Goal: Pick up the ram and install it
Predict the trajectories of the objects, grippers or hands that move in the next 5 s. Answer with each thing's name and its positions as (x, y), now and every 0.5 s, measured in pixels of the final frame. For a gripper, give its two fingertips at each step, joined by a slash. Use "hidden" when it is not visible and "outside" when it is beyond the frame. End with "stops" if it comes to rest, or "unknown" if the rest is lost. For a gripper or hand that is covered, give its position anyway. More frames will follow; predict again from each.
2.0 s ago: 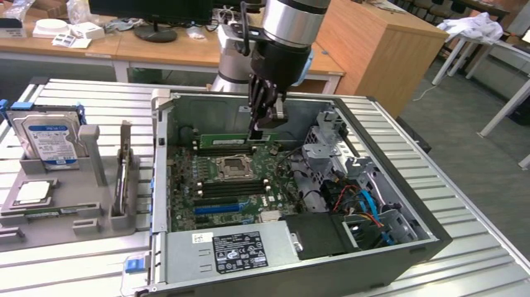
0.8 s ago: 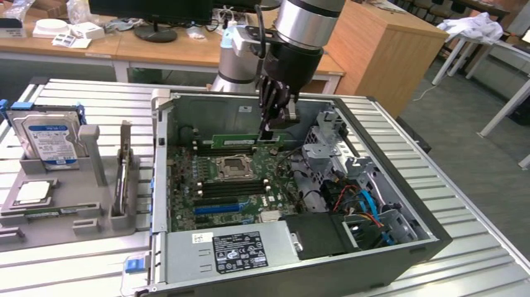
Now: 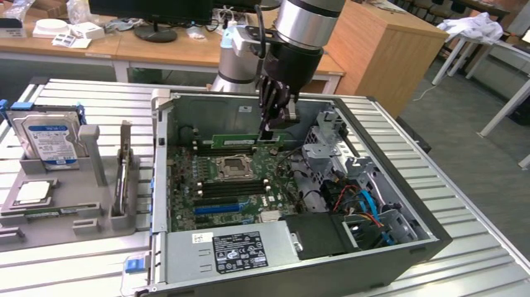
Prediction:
green RAM stick: (248, 141) (248, 143) (247, 147) (245, 150) (244, 154) (243, 157) (243, 161) (242, 164) (241, 167) (240, 169) (240, 172)
black robot gripper: (267, 139)/(266, 136) (266, 142)/(265, 139) (265, 146)/(264, 142) (263, 149)/(263, 146) (262, 153)/(262, 150) (261, 157)/(260, 153) (260, 160)/(259, 157) (260, 163)/(259, 160) (259, 166)/(258, 163) (258, 168)/(257, 165) (257, 171)/(256, 167)

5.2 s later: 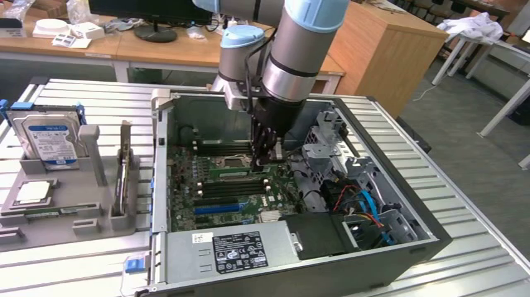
black robot gripper: (257, 172)/(256, 168) (257, 172)/(256, 169) (257, 172)/(256, 169) (256, 175)/(255, 171) (255, 178)/(255, 174) (254, 181)/(253, 177) stops

